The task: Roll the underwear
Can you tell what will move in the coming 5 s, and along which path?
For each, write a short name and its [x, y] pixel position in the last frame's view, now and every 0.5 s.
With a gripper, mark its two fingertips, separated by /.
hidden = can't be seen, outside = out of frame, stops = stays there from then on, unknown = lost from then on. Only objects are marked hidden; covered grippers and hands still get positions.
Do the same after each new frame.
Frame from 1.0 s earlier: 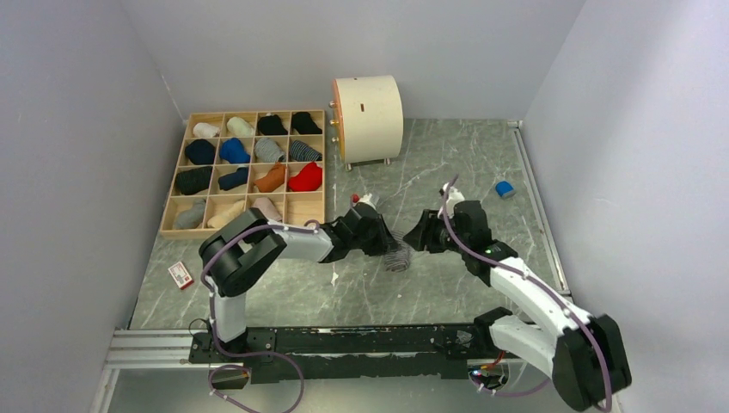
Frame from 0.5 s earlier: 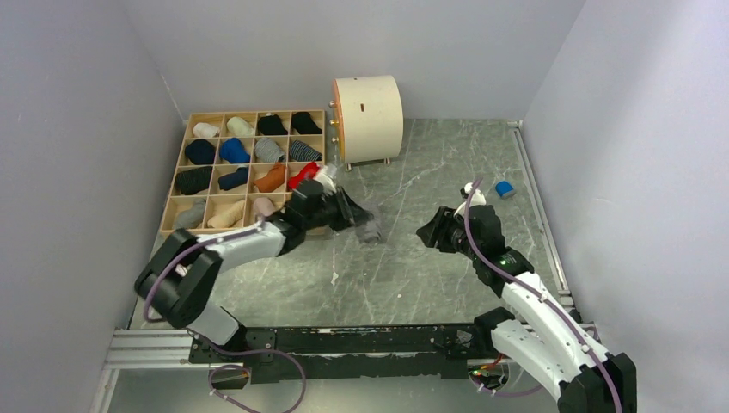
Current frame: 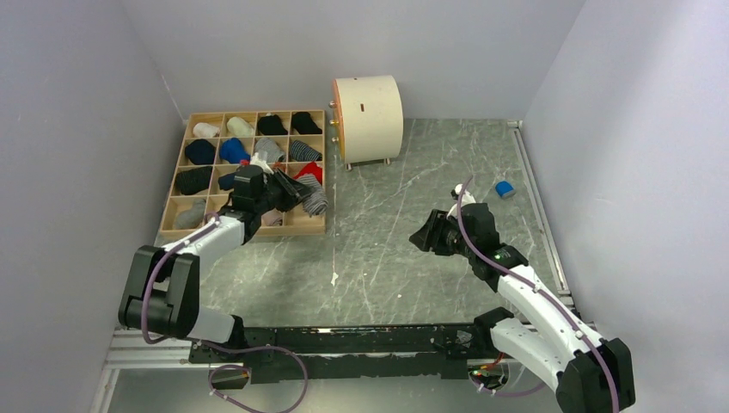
grey striped rolled underwear: [312, 196] [302, 204] [303, 210] stops
robot's left gripper: [311, 192]/[313, 189] [299, 207]/[301, 204] [303, 208]/[305, 205] [304, 211]/[306, 207] [303, 213]/[307, 207] [297, 218]/[309, 201] [289, 216]/[305, 194] [302, 211]/[312, 198] [299, 214]/[315, 195] [273, 159]/[302, 150] [208, 172]/[245, 165]
robot's right gripper: [411, 237]/[424, 239] [409, 239]/[422, 240] [406, 239]/[419, 241] [404, 242]/[417, 243] [404, 240]/[417, 241] [404, 236]/[416, 237] [403, 236]/[416, 236] [403, 236]/[415, 237] [405, 224]/[419, 224] [419, 180]/[449, 182] [444, 156]/[478, 163]

